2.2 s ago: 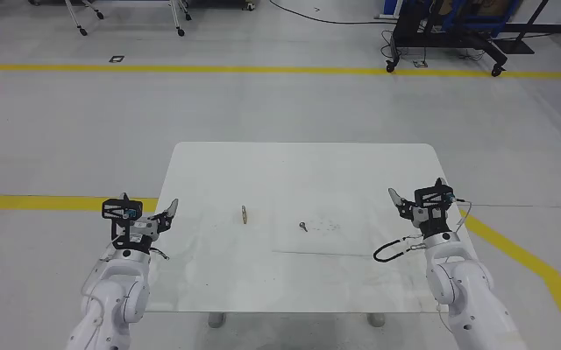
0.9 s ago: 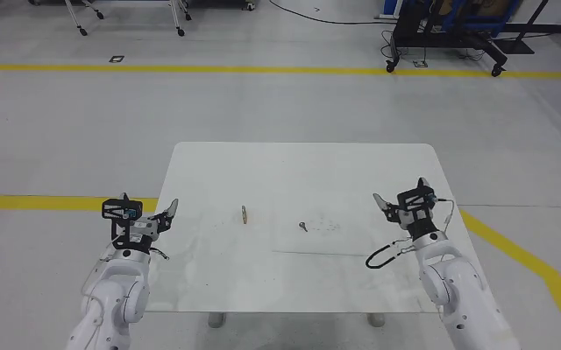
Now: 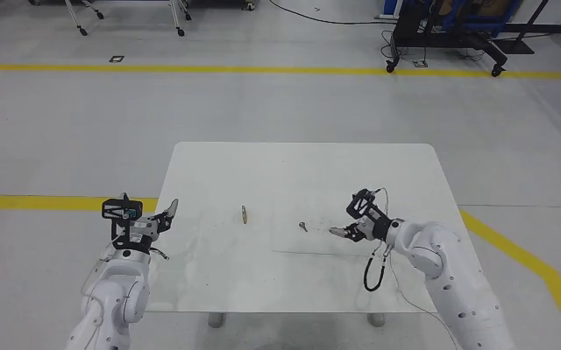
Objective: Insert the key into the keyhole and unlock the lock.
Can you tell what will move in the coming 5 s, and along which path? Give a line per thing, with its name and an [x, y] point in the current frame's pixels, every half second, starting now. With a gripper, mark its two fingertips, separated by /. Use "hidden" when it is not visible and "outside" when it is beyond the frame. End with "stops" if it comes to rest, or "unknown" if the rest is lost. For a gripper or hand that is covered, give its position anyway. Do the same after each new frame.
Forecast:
small silver key: [303, 227] [303, 227] [303, 227] [303, 227] [303, 227] [303, 227] [303, 227] [303, 219] [304, 208] [309, 189] [313, 173]
robot's left gripper: [126, 194]/[182, 200] [126, 194]/[182, 200] [126, 194]/[182, 200] [126, 194]/[182, 200] [126, 194]/[182, 200] [126, 194]/[182, 200] [126, 194]/[182, 200] [126, 194]/[182, 200] [126, 194]/[182, 200] [127, 193]/[184, 200] [217, 200]/[235, 223]
robot's right gripper: [329, 232]/[356, 197] [319, 248]/[332, 211] [313, 249]/[319, 213] [308, 234]/[312, 212] [302, 233]/[307, 213] [298, 233]/[300, 221] [299, 226]/[299, 226] [303, 213]/[303, 212] [303, 200]/[303, 200] [311, 185]/[311, 185] [314, 169]/[314, 169]

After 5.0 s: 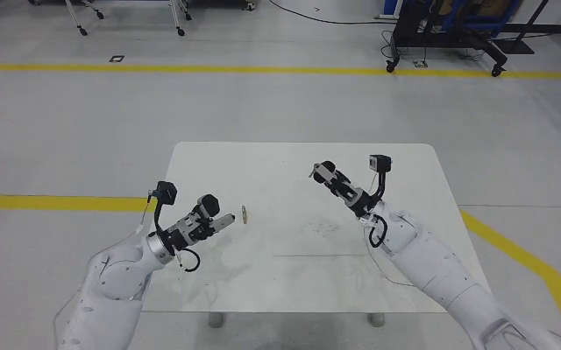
small silver key: [313, 171] [307, 176] [299, 186] [296, 193] [295, 201] [294, 208] [291, 210] stops
robot's left gripper: [217, 199]/[234, 220] [248, 207]/[241, 213] [278, 207]/[279, 211] [282, 210]/[284, 215] [286, 209]/[288, 212] [286, 211]/[288, 213] [292, 216]/[294, 218] [295, 216]/[295, 216] [289, 211]/[289, 211] stops
robot's right gripper: [317, 165]/[317, 165] [310, 170]/[310, 170] [298, 186]/[297, 186] [299, 185]/[299, 185] [297, 200]/[297, 200] [296, 201]/[296, 201] [292, 205]/[292, 205] stops

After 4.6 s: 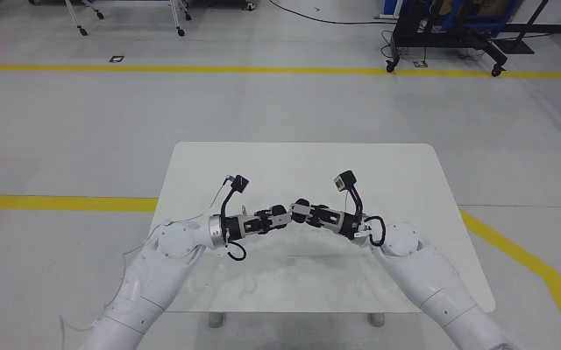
small silver key: [289, 211] [288, 211] [286, 210] [271, 230] [274, 232] [278, 233] [279, 232] [279, 232] [280, 232] [282, 225] [286, 218]
robot's left gripper: [288, 214]/[291, 217] [290, 212]/[292, 213] [287, 208]/[287, 208] [272, 228]/[272, 228] [276, 232]/[276, 232] [281, 234]/[281, 234] [280, 231]/[280, 231] [281, 232]/[281, 232] [281, 232]/[281, 232] [274, 219]/[278, 222] [239, 197]/[256, 205]
robot's right gripper: [292, 206]/[292, 206] [290, 208]/[290, 208] [290, 208]/[289, 210] [295, 212]/[291, 220] [291, 223]/[288, 228] [283, 227]/[283, 227] [285, 225]/[284, 227] [281, 231]/[281, 233] [282, 232]/[282, 233] [286, 223]/[286, 223] [290, 215]/[290, 215]

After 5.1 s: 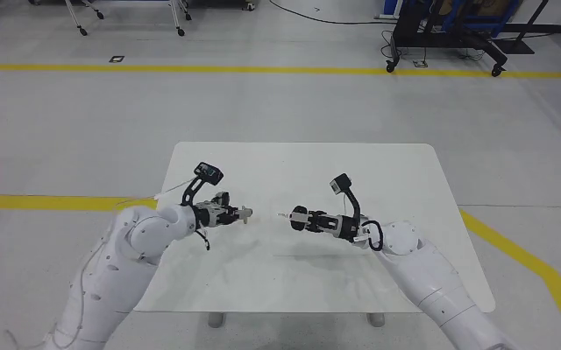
small silver key: [287, 216] [287, 216] [287, 216] [287, 216] [287, 216] [287, 216] [287, 216] [287, 213] [312, 185] [324, 179] [308, 195]
brass padlock: [245, 214] [245, 214] [245, 214] [245, 214] [246, 214] [247, 215] [249, 209] [252, 216] [262, 232] [265, 227] [276, 203]
robot's left gripper: [230, 199]/[255, 213] [234, 211]/[255, 221] [239, 209]/[254, 214] [245, 211]/[249, 212] [244, 208]/[253, 211] [245, 209]/[246, 209] [249, 201]/[249, 202] [253, 208]/[253, 208] [267, 227]/[267, 227] [269, 222]/[269, 221] [278, 201]/[278, 201]
robot's right gripper: [290, 215]/[290, 215] [290, 215]/[290, 215] [290, 215]/[290, 215] [290, 215]/[290, 215] [290, 215]/[290, 215] [290, 215]/[290, 215] [290, 215]/[290, 215] [290, 212]/[290, 212] [316, 186]/[316, 186] [329, 180]/[329, 180] [314, 195]/[314, 195]

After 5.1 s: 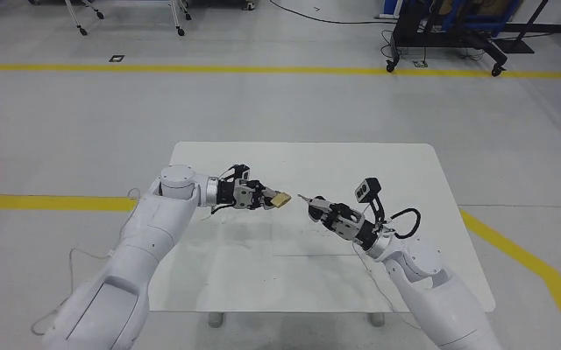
small silver key: [305, 199] [296, 199] [297, 203] [295, 205] [294, 205] [294, 204] [295, 203] [291, 206] [296, 222] [292, 220] [292, 218]
brass padlock: [278, 198] [273, 194] [278, 194] [279, 195] [279, 196] [279, 196] [279, 197] [278, 197] [275, 207] stops
robot's right gripper: [310, 200]/[310, 200] [301, 200]/[300, 200] [301, 203]/[301, 203] [297, 207]/[297, 207] [297, 206]/[297, 206] [297, 205]/[297, 206] [297, 203]/[297, 203] [294, 207]/[294, 207] [299, 222]/[299, 222] [294, 221]/[294, 221] [294, 219]/[294, 219]

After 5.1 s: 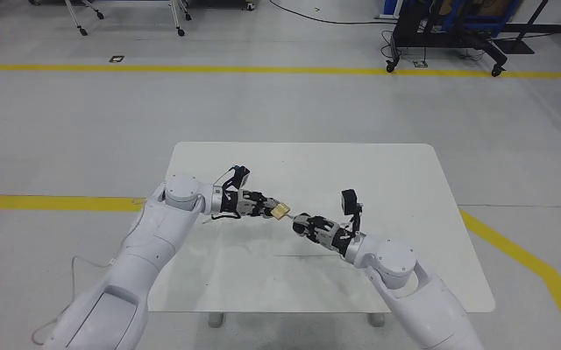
small silver key: [292, 217] [291, 218] [290, 214] [293, 209] [291, 209] [289, 207] [287, 202] [284, 192] [284, 199] stops
brass padlock: [278, 209] [276, 207] [276, 205] [278, 203] [280, 203] [280, 202] [279, 198] [274, 188] [275, 193] stops
robot's left gripper: [280, 204]/[280, 204] [279, 202]/[280, 202] [279, 199]/[279, 199] [279, 199]/[279, 199] [281, 199]/[281, 199] [282, 200]/[282, 200] [279, 193]/[279, 193] [274, 181]/[274, 180] [276, 188]/[276, 187] stops
robot's right gripper: [294, 217]/[294, 217] [294, 216]/[294, 217] [293, 213]/[293, 213] [296, 208]/[296, 208] [293, 208]/[293, 208] [292, 206]/[292, 206] [292, 192]/[296, 218] [292, 192]/[297, 220] [293, 193]/[293, 209] [290, 193]/[290, 199] [289, 199]/[289, 199]

